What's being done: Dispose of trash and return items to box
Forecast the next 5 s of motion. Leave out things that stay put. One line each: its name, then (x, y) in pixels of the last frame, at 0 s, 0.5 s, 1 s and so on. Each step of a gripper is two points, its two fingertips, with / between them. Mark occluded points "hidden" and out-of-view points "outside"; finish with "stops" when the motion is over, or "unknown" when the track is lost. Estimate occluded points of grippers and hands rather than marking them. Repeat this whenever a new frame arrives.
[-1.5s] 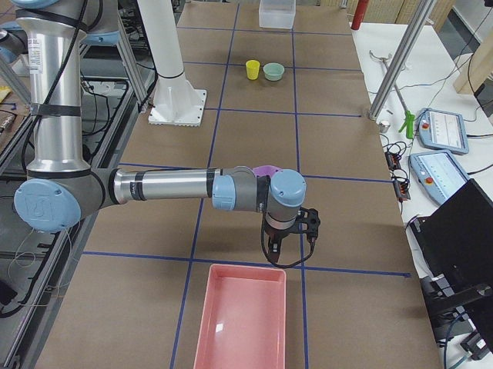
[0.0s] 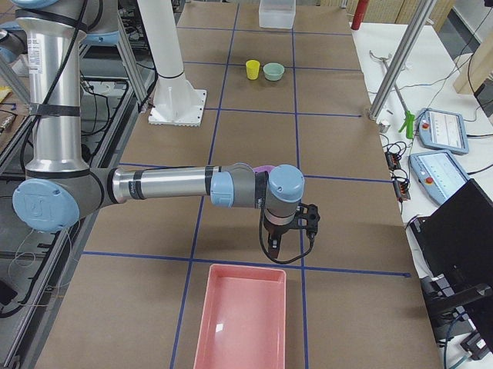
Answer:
pale green bowl: (273, 72) (273, 72) (273, 72) (273, 72) (273, 72) (273, 72) (273, 72) (273, 72) (273, 72) (273, 72) (283, 55)
robot's left gripper: outside/(279, 4) outside/(279, 4) outside/(279, 3) outside/(282, 1) outside/(289, 6) (282, 21)/(285, 27) (276, 45)/(280, 50) (272, 62)/(276, 68) (273, 68)/(275, 72) (273, 71)/(273, 71) (276, 56)/(276, 56)

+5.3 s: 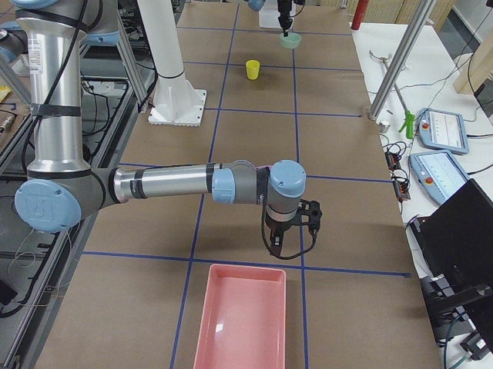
pale green bowl: (290, 41) hidden hidden hidden hidden (273, 1) (273, 5) stops
robot's left gripper: (285, 40)/(286, 40) (289, 12)/(289, 12) (285, 0)/(286, 0) outside (271, 2)/(272, 2) (270, 3)/(270, 3) outside/(272, 2) outside outside outside outside/(285, 3)
robot's right gripper: (277, 225)/(275, 252) (277, 225)/(275, 251) (277, 225)/(275, 251) (277, 225)/(275, 251) (277, 225)/(275, 251) (277, 225)/(275, 251) (277, 224)/(275, 251) (277, 224)/(276, 250) (277, 224)/(275, 250) (278, 205)/(279, 229) (281, 168)/(281, 188)

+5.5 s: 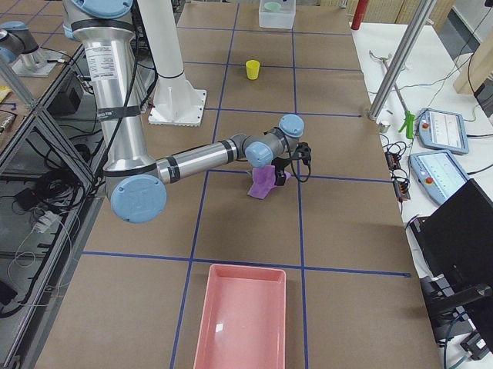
yellow cup: (253, 69) (253, 69) (253, 69) (253, 69) (253, 69) (253, 69) (253, 69) (251, 66) (249, 62) (256, 49) (268, 30)
purple cloth: (266, 181) (269, 178) (272, 175) (278, 180) (283, 188) (289, 195) (290, 205) (284, 219) (277, 235) (269, 283) (260, 315)
robot's left gripper: (279, 2)/(284, 6) (279, 2)/(284, 6) (278, 7)/(283, 11) (275, 23)/(280, 27) (265, 42)/(269, 47) (256, 54)/(258, 60) (251, 60)/(253, 67) (251, 67)/(252, 70) (249, 64)/(249, 64) (253, 49)/(253, 49) (266, 33)/(266, 33)
robot's right gripper: (274, 167)/(277, 185) (271, 167)/(274, 184) (275, 168)/(275, 170) (289, 166)/(289, 167) (297, 167)/(297, 169) (292, 180)/(291, 181) (290, 193)/(290, 195) (287, 203)/(287, 204) (279, 219)/(279, 221) (269, 266)/(270, 267) (261, 308)/(261, 310)

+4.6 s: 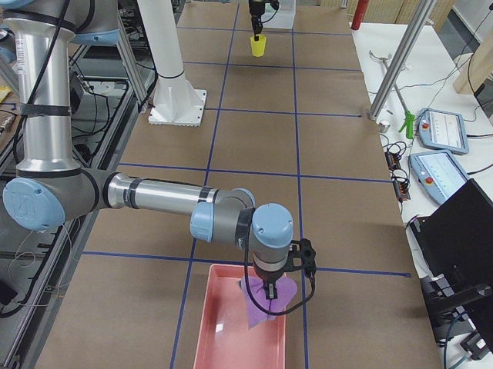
yellow cup: (258, 45) (272, 24) hidden hidden hidden (280, 1) (279, 2) (278, 4) (278, 7) (277, 11) (276, 14)
purple cloth: (267, 298) (257, 321) (252, 329) stops
robot's left gripper: (256, 45)/(256, 45) (270, 27)/(270, 28) (284, 1)/(284, 1) outside outside outside (277, 1)/(277, 1) (276, 7)/(277, 7) (275, 10)/(275, 10) (274, 8)/(275, 12) (278, 4)/(278, 9)
robot's right gripper: (268, 283)/(268, 285) (258, 312)/(258, 313) (258, 299)/(261, 323) (270, 274)/(276, 307) (278, 248)/(280, 279) (276, 232)/(276, 261) (275, 228)/(275, 258) stops

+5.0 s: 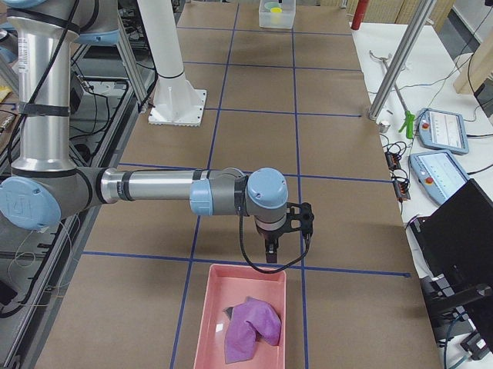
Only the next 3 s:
robot's left gripper: (278, 4)/(279, 8) outside outside outside outside stops
robot's right gripper: (273, 229)/(273, 257) (272, 230)/(272, 259) (265, 236)/(264, 265) (265, 235)/(262, 263) (267, 226)/(264, 252) (262, 223)/(258, 249) (261, 223)/(257, 249)

